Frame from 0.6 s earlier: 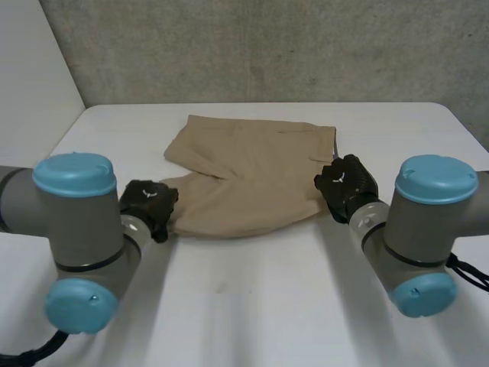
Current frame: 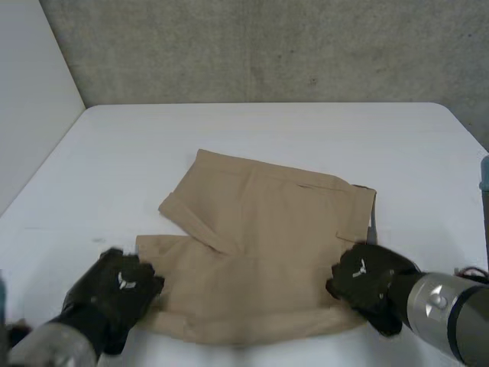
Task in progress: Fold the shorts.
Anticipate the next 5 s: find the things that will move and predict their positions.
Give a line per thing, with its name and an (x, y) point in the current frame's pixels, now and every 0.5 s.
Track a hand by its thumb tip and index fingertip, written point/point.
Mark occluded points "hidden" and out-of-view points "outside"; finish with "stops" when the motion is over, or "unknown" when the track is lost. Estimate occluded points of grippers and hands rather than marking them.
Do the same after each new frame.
tan shorts: (258, 252) (264, 230) (271, 207) (279, 205) (296, 213) (294, 218) (288, 222) (283, 226) stops
left robot hand: (144, 310)/(158, 294) (169, 238)/(181, 206) (195, 166)/(203, 118) (183, 191)/(183, 119) (174, 218)/(172, 147) (196, 223)/(198, 153) (226, 222)/(234, 154) (248, 220)/(260, 154) (237, 213)/(246, 148) (232, 209)/(239, 144) (251, 219)/(256, 155)
right robot hand: (347, 303)/(332, 292) (352, 236)/(336, 202) (357, 169)/(341, 113) (377, 217)/(360, 167) (405, 212)/(394, 188) (380, 213)/(363, 183) (341, 216)/(316, 171) (310, 220)/(280, 164) (308, 229)/(283, 176) (308, 238)/(285, 185) (312, 243)/(286, 185)

